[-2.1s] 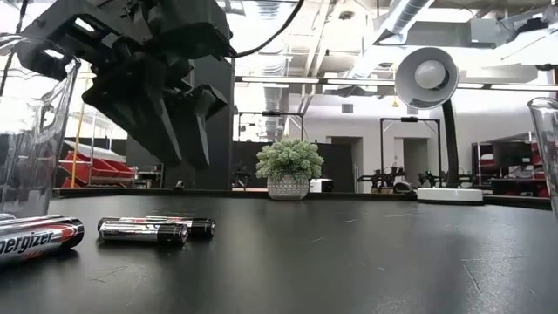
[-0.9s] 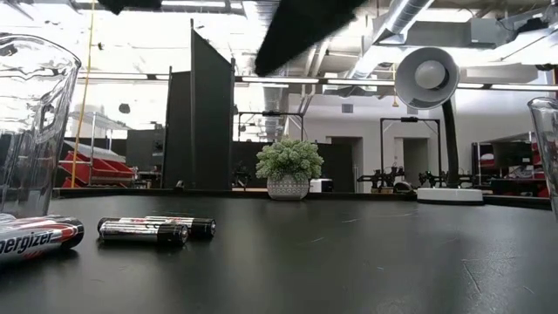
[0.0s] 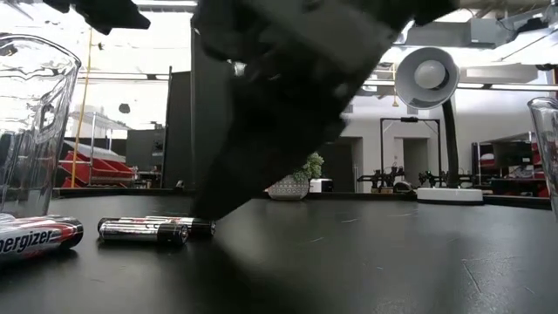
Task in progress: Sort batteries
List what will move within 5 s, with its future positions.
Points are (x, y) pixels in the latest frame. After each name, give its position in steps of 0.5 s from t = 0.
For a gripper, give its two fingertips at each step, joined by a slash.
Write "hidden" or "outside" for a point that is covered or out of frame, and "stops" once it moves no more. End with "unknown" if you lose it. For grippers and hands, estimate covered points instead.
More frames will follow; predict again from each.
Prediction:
small silver and black battery: (180, 227) (180, 227) (174, 226) (172, 225) stops
right gripper: (197, 218)/(209, 218) (191, 238)/(204, 230) (185, 236)/(196, 231) (182, 236)/(193, 231) (180, 222)/(190, 222) (179, 211)/(189, 214) (180, 213)/(190, 214) (184, 225)/(194, 222) (189, 236)/(199, 229) (187, 236)/(196, 229) (178, 236)/(191, 229)

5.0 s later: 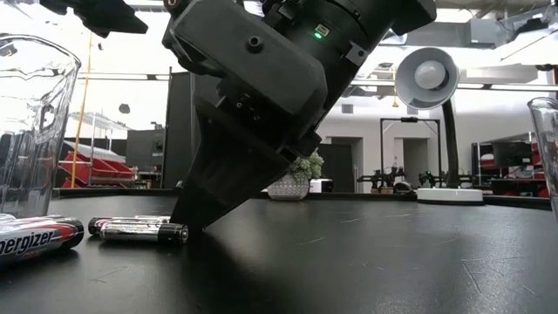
small silver and black battery: (168, 225) (161, 225) (154, 225) (150, 225) (151, 221) (151, 195) (160, 141) hidden hidden hidden hidden
small silver and black battery: (127, 227) (121, 227) (115, 227) (112, 228) (112, 228) (113, 228) (116, 228) stops
right gripper: (178, 236)/(191, 229) (173, 235)/(184, 228) (168, 233)/(177, 227) (166, 232)/(173, 227) (167, 229)/(174, 224) (168, 204)/(176, 201) (176, 149)/(184, 147) outside outside outside outside

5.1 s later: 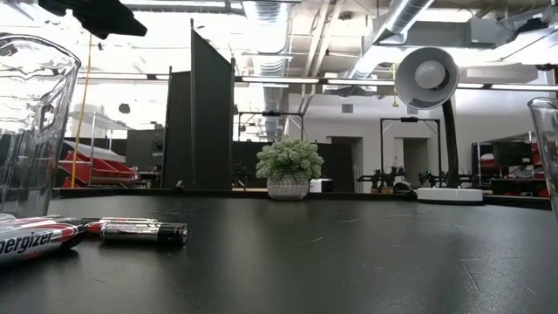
small silver and black battery: hidden hidden hidden hidden (4, 185) hidden (7, 213) (23, 211) (98, 199) stops
clear plastic bin: (26, 128) (26, 128) (26, 128) (26, 128) (26, 128) (26, 128) (26, 128) (42, 141) (80, 142) (90, 140) (101, 138)
left gripper: (144, 34)/(147, 31) (144, 35)/(147, 31) (132, 49)/(136, 44) (127, 51)/(132, 46) (124, 54)/(129, 49) (98, 75)/(107, 72) (23, 115)/(52, 120) (61, 140)/(70, 138) (115, 138)/(123, 136) (132, 141)/(138, 139) (148, 145)/(154, 143)
right gripper: outside outside outside (16, 33)/(31, 37) (14, 26)/(42, 46) outside outside outside outside outside outside

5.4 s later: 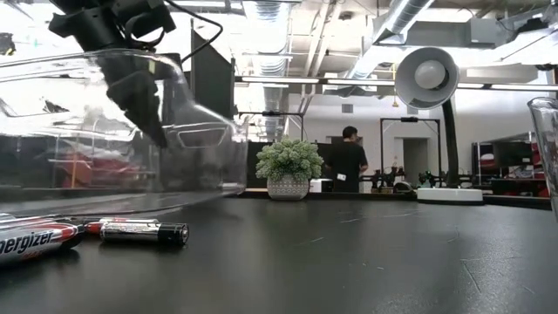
small silver and black battery: (98, 201) (118, 205) (148, 209) (190, 213) (198, 214) (201, 215) (201, 215) (201, 215) (201, 215) (231, 216) hidden
small silver and black battery: (144, 232) (144, 232) (141, 233) (133, 236) stops
small silver and black battery: (119, 228) (119, 228) (114, 228) (102, 229) (105, 229) (118, 228) stops
clear plastic bin: (109, 137) (160, 123) (210, 114) (260, 112) (293, 130) (300, 137) (300, 137) (300, 137) (300, 137) (352, 133) (402, 137)
left gripper: (161, 147)/(167, 146) (193, 153)/(200, 151) (228, 156)/(236, 154) (266, 155)/(273, 151) (273, 156)/(284, 150) (272, 130)/(286, 122) (242, 116)/(253, 109) (204, 107)/(211, 102) (166, 99)/(170, 94) stops
right gripper: outside outside outside outside outside outside outside outside (301, 108)/(307, 109) (384, 117)/(392, 117) outside

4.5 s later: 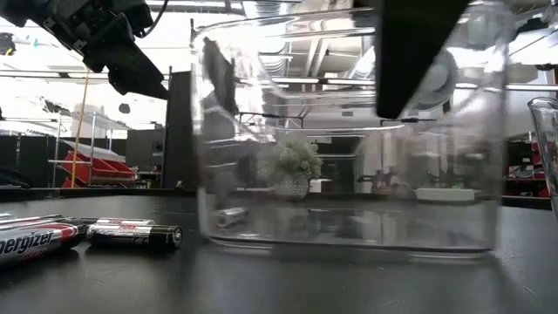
small silver and black battery: (231, 216) hidden hidden hidden hidden hidden hidden (550, 244) (542, 246) stops
clear plastic bin: (352, 133) (402, 137) (452, 142) (501, 147) stops
left gripper: (167, 99)/(170, 95) (167, 99)/(170, 95) (167, 99)/(170, 95) (167, 99)/(170, 95) (167, 99)/(170, 95) (167, 99)/(170, 95) (167, 99)/(171, 96) (160, 113)/(164, 109) (150, 129)/(155, 125) (144, 135)/(149, 131) (142, 135)/(147, 131)
right gripper: (384, 117)/(392, 117) outside outside outside outside outside outside outside outside (108, 155)/(150, 167) (115, 176)/(151, 182)

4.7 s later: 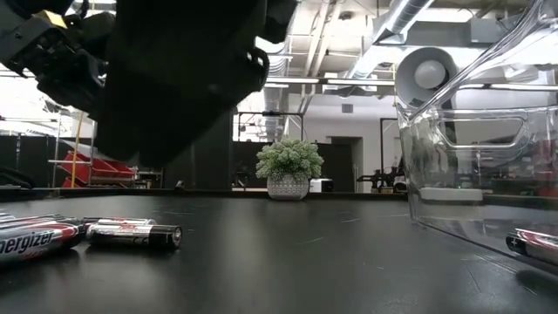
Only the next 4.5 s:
small silver and black battery: (133, 235) (133, 236) (132, 236) (132, 236) (125, 212) (118, 187) (119, 153) hidden hidden hidden
small silver and black battery: (117, 228) (117, 228) (117, 228) (117, 228) (116, 228) (116, 228) (107, 230) stops
right gripper: (108, 155)/(150, 167) (119, 190)/(152, 193) (131, 225)/(153, 219) (140, 252)/(154, 241) (135, 226)/(149, 217) (130, 198)/(143, 193) (131, 163)/(144, 160) outside outside outside

